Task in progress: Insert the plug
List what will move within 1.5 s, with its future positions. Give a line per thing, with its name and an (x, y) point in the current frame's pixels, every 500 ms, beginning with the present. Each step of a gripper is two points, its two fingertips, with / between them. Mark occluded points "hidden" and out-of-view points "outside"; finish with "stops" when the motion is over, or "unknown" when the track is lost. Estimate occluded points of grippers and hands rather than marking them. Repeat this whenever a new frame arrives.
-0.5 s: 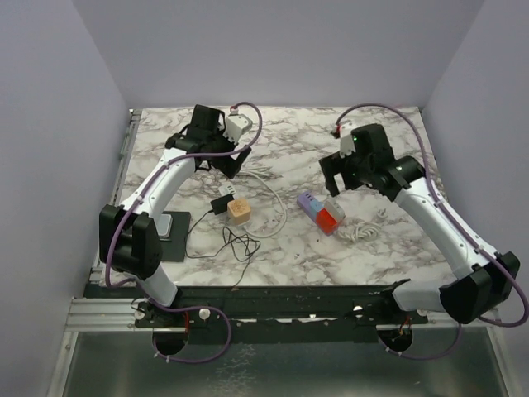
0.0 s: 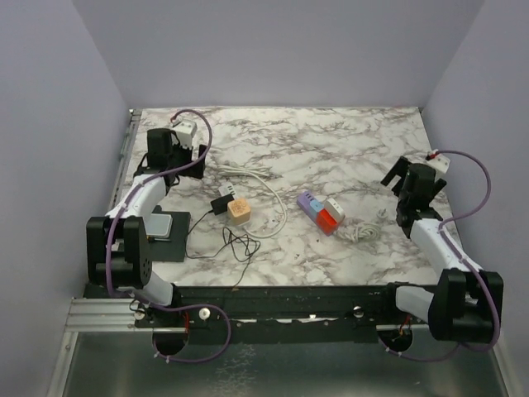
robot's left gripper: (178, 158)/(205, 165) (183, 172)/(208, 174) (178, 177)/(205, 178) (177, 188)/(204, 189)
robot's right gripper: (392, 173)/(418, 188) (392, 176)/(417, 189) (387, 182)/(413, 193) (374, 175)/(401, 181)

